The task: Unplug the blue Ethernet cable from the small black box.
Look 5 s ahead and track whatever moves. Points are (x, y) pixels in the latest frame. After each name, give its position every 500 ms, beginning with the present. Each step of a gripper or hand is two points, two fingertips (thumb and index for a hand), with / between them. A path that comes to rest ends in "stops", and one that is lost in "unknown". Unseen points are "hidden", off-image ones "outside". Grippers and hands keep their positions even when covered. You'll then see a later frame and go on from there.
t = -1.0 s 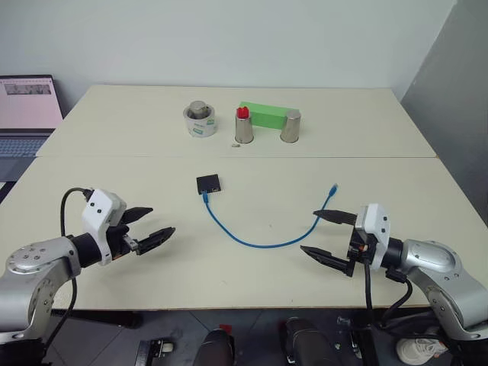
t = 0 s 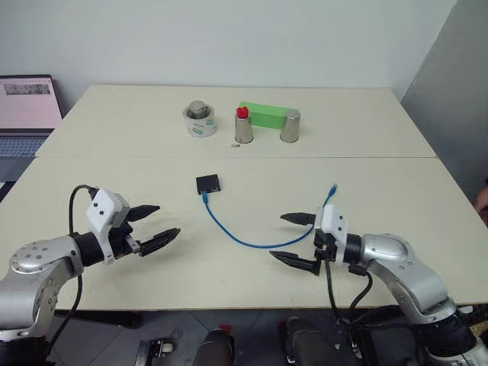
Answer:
small black box: (208, 184) (217, 191) (229, 199) (240, 207) (237, 210) (239, 209) (237, 207) (232, 208) (226, 207) (229, 202) (234, 208)
blue Ethernet cable: (268, 246) (289, 245) (315, 244) (342, 242) (339, 241) (340, 242) (339, 241) (340, 236) (339, 230) stops
left gripper: (160, 207)/(181, 229) (166, 207)/(183, 233) (169, 206)/(183, 233) (172, 205)/(184, 233) (177, 204)/(188, 233) (179, 206)/(192, 232) (185, 208)/(200, 228) (213, 209)/(221, 222) (230, 209)/(232, 215) (232, 205)/(234, 212) (237, 211)/(238, 217)
right gripper: (280, 217)/(269, 252) (290, 225)/(282, 251) (311, 232)/(307, 247) (332, 239)/(331, 242) (298, 221)/(295, 242) (258, 213)/(251, 228) (255, 214)/(253, 219) (253, 209)/(254, 215) (249, 205)/(251, 212) (251, 200)/(253, 208) (252, 199)/(254, 216)
human hand: (476, 207)/(485, 220) (476, 207)/(485, 219) (476, 205)/(485, 217) (477, 203)/(486, 216) (471, 201)/(467, 201) (474, 202)/(481, 212) stops

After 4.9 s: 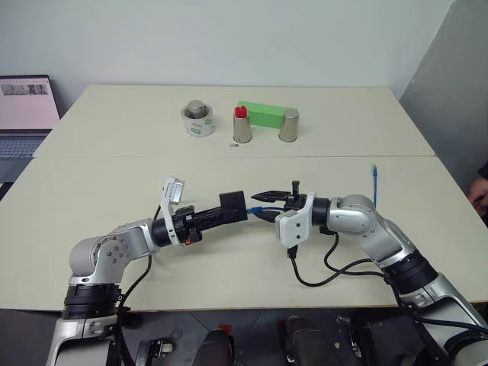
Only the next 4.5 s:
small black box: (233, 207) (239, 211) (245, 216) (248, 222) (242, 224) (234, 223) (219, 206) (189, 167) (179, 170) (174, 177)
blue Ethernet cable: (342, 230) (344, 233) (346, 237) (348, 243) (354, 248) (359, 248) (360, 229) (361, 229) (362, 230) (357, 229)
left gripper: (236, 210)/(237, 216) (241, 214)/(242, 221) (246, 219)/(247, 225) (248, 224)/(248, 231) (244, 225)/(244, 232) (236, 224)/(236, 231) (221, 207)/(222, 213) (189, 167)/(194, 172) (175, 169)/(186, 173) (166, 179)/(188, 185)
right gripper: (251, 197)/(254, 214) (255, 206)/(255, 223) (259, 215)/(256, 233) (262, 222)/(261, 235) (271, 226)/(271, 234) (282, 217)/(284, 222) (297, 169)/(296, 179) (282, 164)/(267, 190) (263, 181)/(249, 208) (264, 183)/(249, 210)
human hand: (474, 204)/(481, 213) (473, 202)/(480, 212) (473, 201)/(480, 210) (473, 201)/(480, 209) (473, 201)/(480, 209) (472, 200)/(480, 210) (473, 200)/(481, 210) (475, 200)/(482, 210) (475, 202)/(480, 209) (470, 203)/(465, 199)

